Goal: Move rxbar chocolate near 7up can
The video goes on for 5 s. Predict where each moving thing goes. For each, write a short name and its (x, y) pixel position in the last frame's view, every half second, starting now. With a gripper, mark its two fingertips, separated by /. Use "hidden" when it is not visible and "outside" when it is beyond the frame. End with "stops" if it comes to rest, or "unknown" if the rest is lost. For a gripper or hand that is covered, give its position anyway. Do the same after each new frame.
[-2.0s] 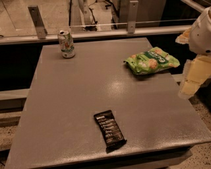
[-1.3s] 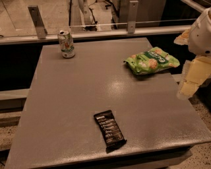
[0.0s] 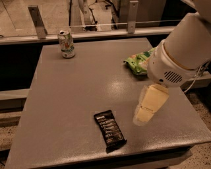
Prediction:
black chocolate RXBAR: (110, 130) (110, 130) (110, 130) (110, 130) (110, 130) (110, 130) (110, 130) (110, 129) (111, 126) (111, 116) (109, 105)
robot gripper: (138, 123)/(142, 65) (124, 132)/(133, 73) (101, 145)/(119, 84) (97, 151)/(120, 94) (93, 158)/(121, 104) (98, 150)/(119, 115) (103, 142)/(116, 126) (105, 136)/(114, 128) (106, 132)/(115, 124) (106, 120)/(115, 112) (105, 107)/(114, 100)

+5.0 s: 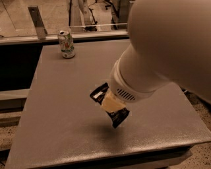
black chocolate RXBAR: (109, 105) (109, 86) (108, 67) (102, 62) (95, 58) (89, 58) (84, 58) (82, 58) (79, 58) stops
robot gripper: (105, 107)/(114, 100) (105, 88)/(113, 82) (105, 69)/(112, 64) (100, 64)/(106, 59) (92, 59)/(98, 55) (85, 59)/(91, 55) (80, 58)/(86, 54) (78, 54)/(83, 51) (75, 54)/(81, 51) (76, 57)/(84, 47) (76, 60)/(86, 42)

